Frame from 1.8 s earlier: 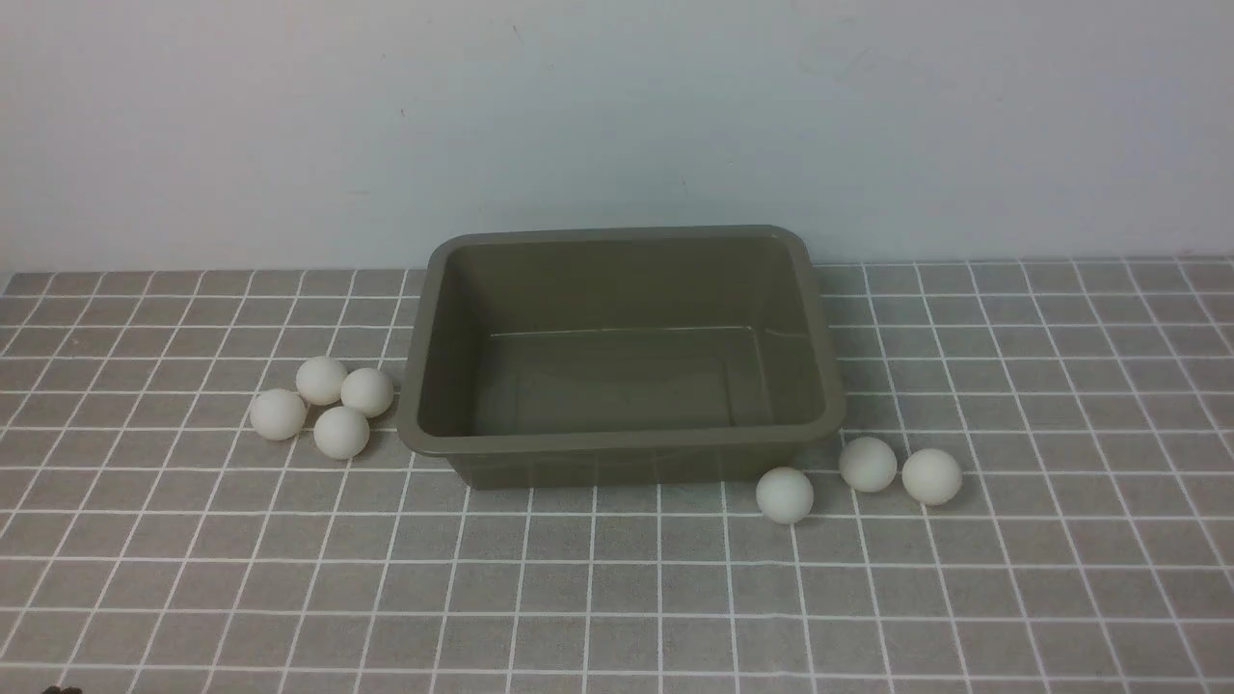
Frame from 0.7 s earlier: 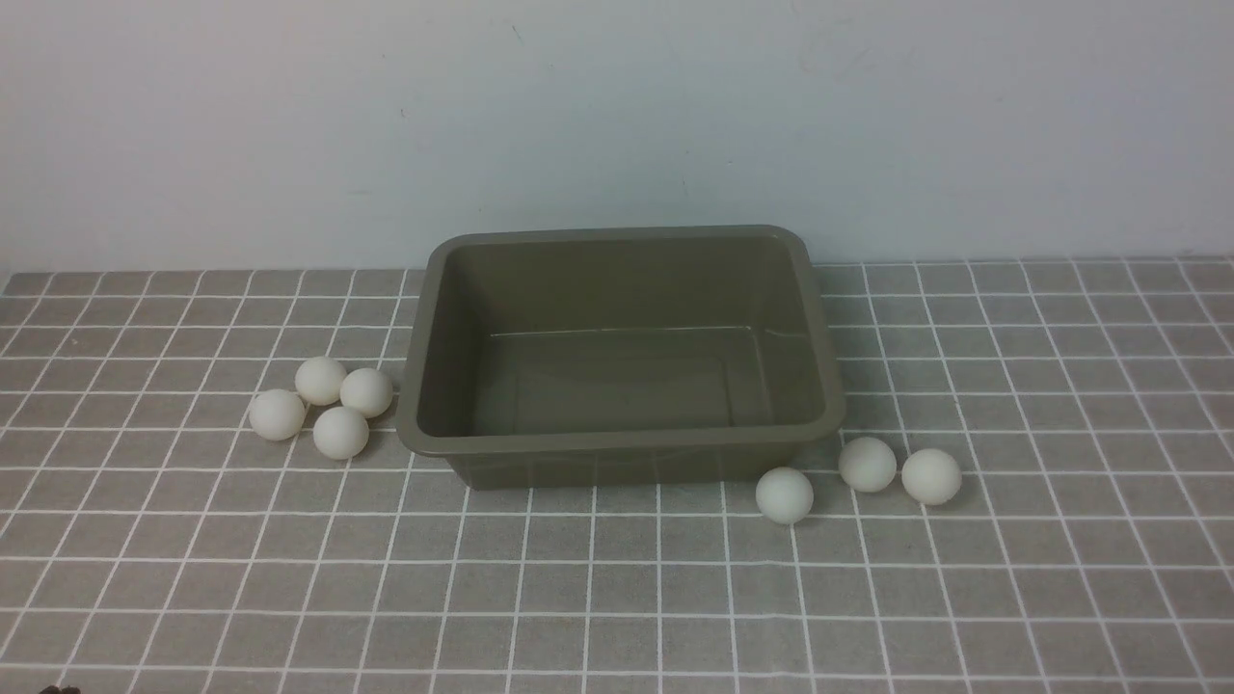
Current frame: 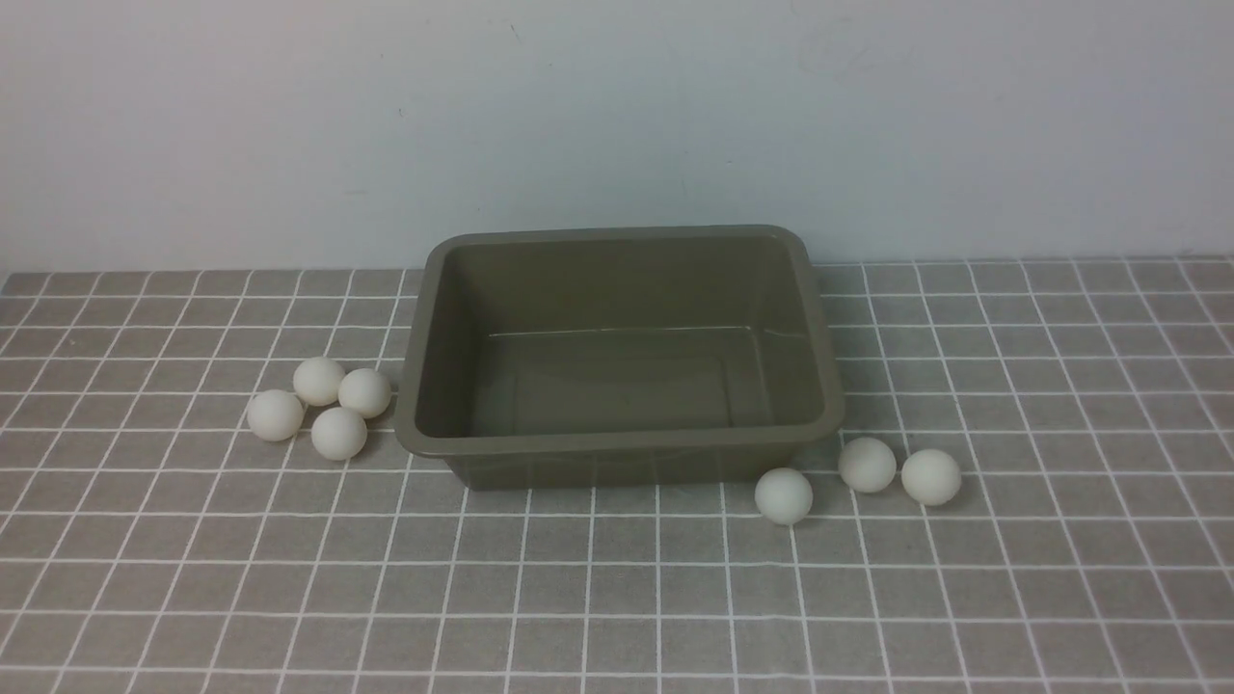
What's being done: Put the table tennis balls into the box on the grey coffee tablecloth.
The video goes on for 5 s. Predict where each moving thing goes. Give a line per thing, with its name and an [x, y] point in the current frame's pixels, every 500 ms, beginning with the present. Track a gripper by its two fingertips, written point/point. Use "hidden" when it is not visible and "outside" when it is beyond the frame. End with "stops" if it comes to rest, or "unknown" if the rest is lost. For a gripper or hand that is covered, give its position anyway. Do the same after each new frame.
white table tennis ball: [278, 413] [278, 413] [278, 413] [278, 413] [265, 417] [317, 370] [452, 315] [520, 378] [588, 441] [577, 441] [553, 441]
white table tennis ball: [931, 476] [931, 476] [931, 476] [931, 476] [931, 476] [931, 476] [916, 443] [878, 361] [841, 280] [699, 365] [629, 360]
white table tennis ball: [320, 380] [320, 380] [320, 380] [320, 380] [315, 377] [308, 372] [308, 372] [308, 372] [308, 372] [305, 372] [268, 280]
white table tennis ball: [868, 463] [868, 463] [868, 463] [868, 463] [868, 463] [868, 463] [862, 460] [849, 455] [835, 449] stops
robot's left gripper: outside [207, 440]/[207, 440] [241, 360]/[241, 360] [232, 361]/[284, 361] [251, 408]/[310, 407] [219, 336]/[268, 336] [491, 324]/[536, 331] [304, 208]/[345, 211] [180, 309]/[193, 308] [274, 362]/[343, 358] [262, 307]/[305, 307]
robot's right gripper: outside outside outside outside outside outside [973, 432]/[1032, 432] [915, 478]/[973, 476] [825, 279]/[874, 280] [762, 250]/[843, 233] [1024, 305]/[1028, 305]

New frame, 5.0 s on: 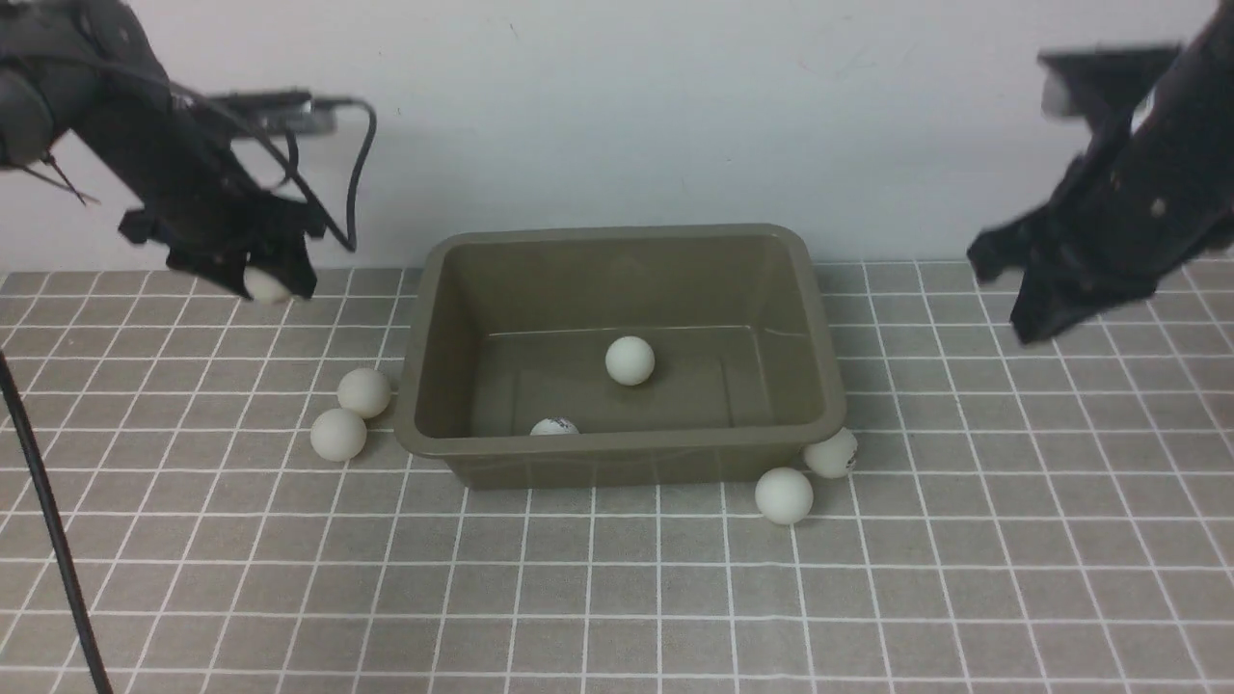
white table tennis ball: [553, 441] [550, 441] [548, 435] [539, 432] [529, 439] [529, 440] [540, 437] [575, 441] [638, 444] [677, 447] [670, 445]
white table tennis ball: [629, 360] [594, 349] [595, 363] [605, 374] [622, 380] [622, 378] [617, 375] [618, 373] [625, 365] [603, 340] [562, 325]
white table tennis ball: [268, 280] [476, 264] [469, 356] [471, 404] [471, 409] [476, 405] [478, 393] [485, 376] [490, 373] [488, 389] [486, 403]
white table tennis ball: [831, 451] [827, 449] [846, 449] [810, 340] [723, 342] [676, 386] [669, 383] [667, 384] [674, 382] [661, 359] [637, 341]
white table tennis ball: [341, 432] [341, 432] [341, 432] [341, 432] [334, 432] [296, 358] [391, 348] [548, 397] [615, 403] [605, 414] [560, 418]
white table tennis ball: [785, 495] [785, 495] [790, 509] [797, 517] [799, 519] [798, 519] [798, 520] hidden [737, 258] [691, 345] [616, 392]
olive plastic box: [623, 357] [623, 357] [601, 355] stops
robot's left gripper: [262, 307]/[305, 307] [470, 267]/[514, 278] [361, 239]/[399, 245] [222, 329]/[229, 329] [289, 417]/[363, 427] [284, 415]/[326, 426] [386, 288]/[429, 296] [413, 264]/[462, 272] [259, 281]/[263, 281] [330, 390]/[394, 390] [290, 258]/[334, 261]
robot's right gripper: [1024, 305]/[1028, 305] [863, 444]/[933, 450] [803, 448]/[872, 450] [845, 329]/[895, 331] [702, 276]/[776, 272] [896, 300]/[923, 293] [826, 484]/[871, 480] [780, 533]/[824, 525] [779, 253]/[829, 246] [712, 206]/[787, 191] [1007, 143]/[1055, 129]

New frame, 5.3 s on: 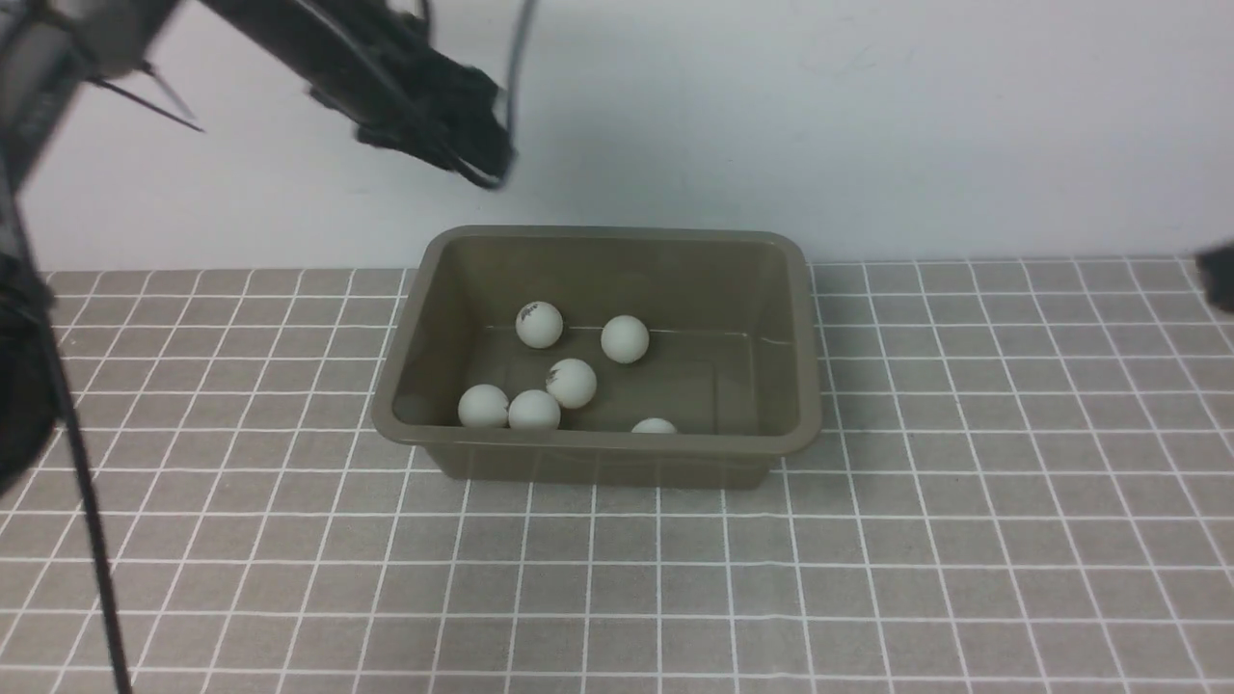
white table tennis ball: [654, 441] [629, 438] [629, 438] [646, 439] stops
white table tennis ball: [538, 324] [546, 326] [486, 355] stops
white table tennis ball: [625, 339] [652, 337] [692, 330] [683, 331] [671, 333] [659, 335] [665, 338] stops
white table tennis ball: [534, 414] [532, 422] [540, 440] [537, 437] stops
white table tennis ball: [571, 382] [517, 366] [575, 332] [594, 336] [604, 337] [609, 337] [617, 338] stops
white table tennis ball: hidden [681, 372] [737, 378] [731, 385] stops
robot's left gripper: [477, 170]/[516, 175] [580, 259]/[642, 274] outside [242, 129]/[242, 129] outside outside outside outside stops

